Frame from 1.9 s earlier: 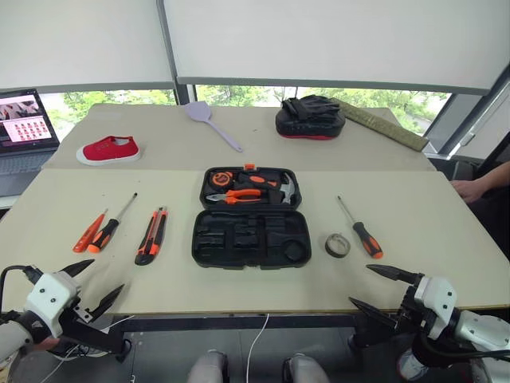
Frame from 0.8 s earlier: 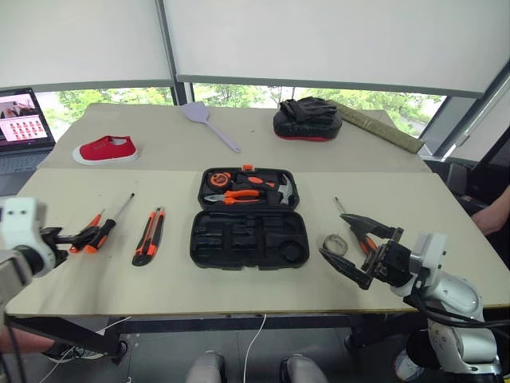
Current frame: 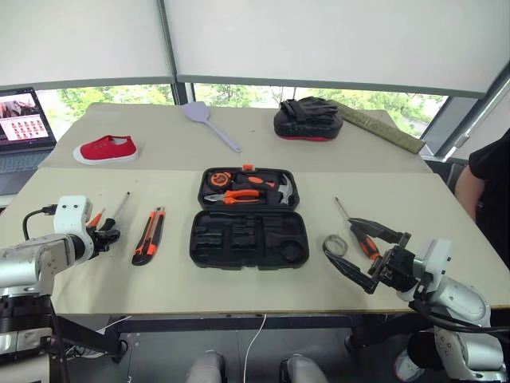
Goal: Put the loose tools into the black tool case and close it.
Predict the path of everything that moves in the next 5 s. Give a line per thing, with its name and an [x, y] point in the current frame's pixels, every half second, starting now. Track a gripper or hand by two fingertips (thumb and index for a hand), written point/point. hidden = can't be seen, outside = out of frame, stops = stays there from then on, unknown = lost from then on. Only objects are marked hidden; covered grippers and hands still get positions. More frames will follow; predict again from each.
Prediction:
black and orange screwdriver: [107, 225] [124, 193] [233, 215] [236, 216] [239, 217] [240, 218] [239, 219] [238, 220] [239, 220] [237, 221] [228, 223]
black and orange screwdriver: [359, 231] [359, 231] [362, 231] [362, 231] [362, 231] [362, 231] [361, 231] [358, 230] [361, 230] [361, 218] [272, 196]
orange voltage tester pen: [87, 233] [88, 232] [90, 230] [90, 230] [90, 230] [91, 231] [90, 233] [92, 234] [92, 234] [89, 236] [76, 243]
orange and black utility knife: [149, 237] [150, 236] [151, 235] hidden hidden hidden [151, 237] [153, 238] [154, 237] [151, 238] [140, 242]
left gripper: [114, 220]/[120, 233] [126, 202]/[130, 205] [221, 212]/[222, 222] [229, 212]/[229, 220] [237, 212]/[235, 218] [236, 211]/[237, 223] [221, 208]/[227, 237] [219, 232]/[224, 271] [215, 236]/[219, 277] [212, 231]/[221, 270] [187, 223]/[211, 248]
right gripper: [347, 219]/[324, 251] [351, 210]/[325, 245] [337, 223]/[324, 263] [345, 223]/[329, 260] [352, 224]/[334, 257] [380, 234]/[355, 260] [438, 258]/[401, 271] [423, 241]/[390, 253] [389, 231]/[363, 250] [376, 225]/[361, 233] [283, 194]/[283, 205]

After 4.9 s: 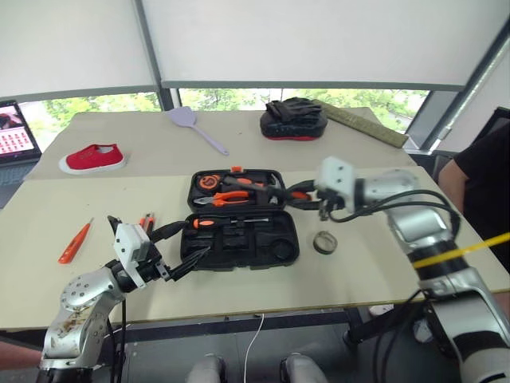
black and orange screwdriver: [273, 191] [264, 212] [257, 225] [254, 228] stops
orange voltage tester pen: [75, 243] [78, 241] [80, 240] [78, 242] [76, 243] [77, 242] [81, 240] [79, 240] [75, 244] [81, 247] [85, 249]
left gripper: [187, 222]/[211, 247] [185, 225]/[209, 249] [183, 226]/[206, 249] [180, 225]/[204, 247] [160, 225]/[188, 245] [80, 261]/[115, 269] [25, 287]/[50, 283] [68, 240]/[73, 243] [86, 232]/[91, 236] [91, 236]/[96, 239] [90, 248]/[94, 250]
right gripper: [285, 190]/[285, 202] [275, 208]/[275, 219] [263, 206]/[262, 218] [252, 200]/[251, 212] [255, 214]/[255, 222] [284, 215]/[280, 240] [308, 222]/[300, 263] [299, 206]/[288, 248] [297, 205]/[287, 246] [304, 205]/[293, 245] [306, 206]/[296, 247]
human hand: outside outside [493, 308]/[505, 319] [481, 304]/[498, 320] outside outside outside outside outside outside outside

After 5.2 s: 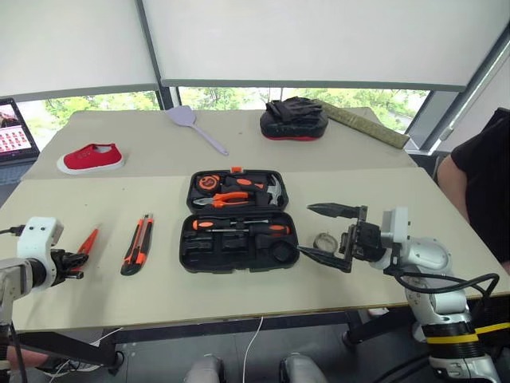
black and orange screwdriver: [226, 223] [240, 220] [233, 222] [230, 222] [226, 222] [223, 223] [226, 223] [228, 224] [228, 226] stops
black and orange screwdriver: [252, 230] [265, 229] [258, 229] [256, 229] [251, 229] [248, 229] [251, 230] [254, 230] [255, 231] stops
orange voltage tester pen: [85, 250] [163, 208] [229, 233] [222, 233] [214, 233] [208, 234] [214, 235] [220, 237] [220, 241] [222, 243] [225, 243]
orange and black utility knife: [138, 245] [151, 237] [144, 241] [142, 242] [138, 244] [135, 245] [138, 244] [140, 243] [139, 243] [142, 242] [145, 241]
roll of black tape: [325, 244] [339, 247] [331, 245] [329, 244] [326, 244] [323, 243] [325, 244] [326, 244] stops
black tool case: [238, 222] [253, 219] [245, 220] [242, 220] [238, 221] [234, 221] [238, 222] [241, 222] [241, 225] [244, 225] [246, 225]
left gripper: [84, 255]/[88, 257] [155, 208]/[160, 217] [214, 226]/[215, 237] [209, 227]/[211, 237] [201, 228]/[203, 238] [195, 229]/[197, 239] [200, 230]/[202, 240] [205, 232]/[206, 241] [210, 230]/[210, 236] [217, 233]/[219, 237] [228, 236]/[230, 239]
right gripper: [307, 207]/[296, 247] [324, 211]/[314, 251] [338, 217]/[326, 255] [337, 218]/[326, 257] [338, 218]/[326, 257] [338, 219]/[327, 258] [336, 219]/[325, 258] [334, 219]/[324, 258] [332, 221]/[322, 260] [331, 221]/[320, 259] [328, 217]/[316, 255]

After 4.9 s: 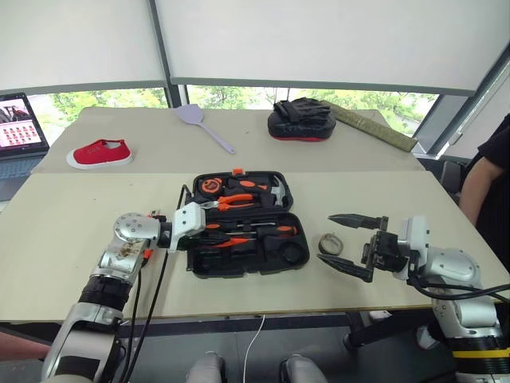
orange and black utility knife: [145, 241] [144, 242] [141, 242] [147, 239] [148, 240] [145, 243] [158, 235] [240, 251] [239, 256] [240, 259] [241, 260]
left gripper: [229, 235]/[230, 239] [227, 237]/[229, 240] [156, 257]/[169, 260] [33, 297]/[69, 300] [64, 273]/[96, 277] [110, 256]/[130, 259] [161, 228]/[171, 237] [229, 246]/[230, 261] [232, 249]/[234, 265] [242, 250]/[247, 261] [238, 250]/[238, 256]
right gripper: [328, 217]/[316, 255] [328, 218]/[316, 255] [325, 223]/[315, 262] [319, 235]/[314, 278] [317, 226]/[312, 270] [318, 218]/[312, 261] [322, 214]/[316, 257] [335, 231]/[330, 273] [336, 233]/[333, 278] [338, 232]/[333, 275] [339, 232]/[332, 273]

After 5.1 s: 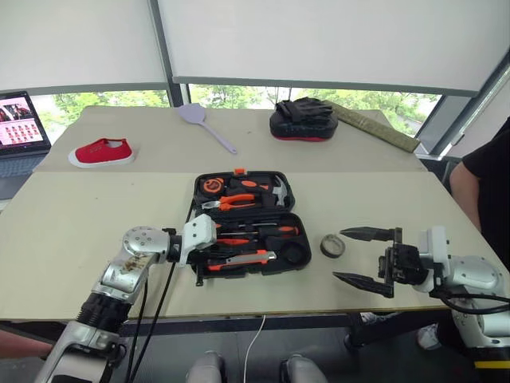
roll of black tape: [332, 246] [334, 247] [330, 246] [330, 247] [331, 247] [329, 246] [329, 246] [334, 247] [286, 246] [290, 250] [289, 251]
left gripper: [236, 250]/[235, 255] [242, 252]/[240, 256] [239, 252]/[237, 257] [241, 252]/[240, 257] [214, 236]/[222, 254] [202, 246]/[209, 285] [214, 244]/[219, 287] [218, 244]/[224, 290] [218, 243]/[225, 286] [208, 251]/[216, 294] [203, 240]/[207, 270]
right gripper: [339, 232]/[332, 273] [339, 234]/[332, 272] [348, 234]/[338, 271] [352, 232]/[339, 269] [382, 237]/[364, 270] [391, 249]/[372, 277] [350, 237]/[339, 261] [335, 246]/[328, 255] [290, 245]/[282, 255] [293, 250]/[285, 259] [292, 238]/[287, 246]

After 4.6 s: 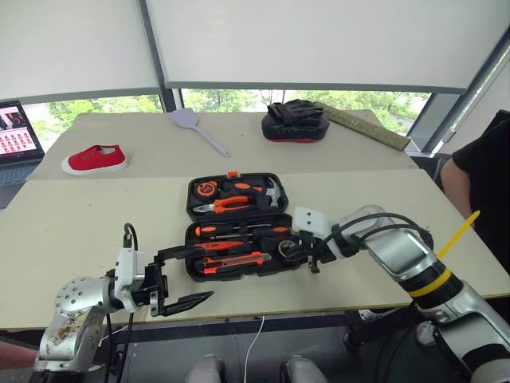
black and orange screwdriver: [229, 229] [229, 229] [229, 229] [236, 231] [247, 237] [253, 241] [253, 239] [253, 238] [253, 235] hidden hidden
black and orange screwdriver: [255, 234] [256, 234] [256, 234] [264, 237] [275, 244] [280, 247] [280, 246] [280, 244] [280, 239] hidden hidden
orange voltage tester pen: [221, 246] [221, 246] [221, 246] [228, 250] [239, 256] [244, 259] [243, 257] [243, 255] [243, 251] hidden hidden
orange and black utility knife: [236, 263] [237, 263] [237, 264] [244, 268] [255, 275] [260, 279] [259, 276] [259, 274] [260, 267] hidden hidden
roll of black tape: [288, 250] [289, 252] [290, 254] [298, 259] [310, 267] [316, 270] [316, 269] [316, 268] [317, 260] hidden hidden
black tool case: [243, 227] [243, 227] [244, 227] [251, 231] [262, 237] [268, 240] [268, 237] [268, 234] [268, 235] [267, 251] [267, 267]
left gripper: [206, 251]/[214, 292] [202, 238]/[206, 264] [198, 225]/[197, 236] [199, 223]/[199, 229] [200, 229]/[204, 236] [187, 229]/[196, 240] [199, 220]/[205, 229] [212, 211]/[213, 218] [208, 209]/[212, 218] [185, 218]/[196, 232] [162, 227]/[180, 246]
right gripper: [292, 250]/[284, 259] [292, 235]/[288, 243] [292, 221]/[292, 226] [304, 221]/[305, 226] [328, 231]/[325, 238] [347, 227]/[341, 238] [331, 218]/[327, 226] [314, 208]/[312, 215] [314, 206]/[311, 215] [333, 220]/[325, 238] [352, 233]/[340, 260]

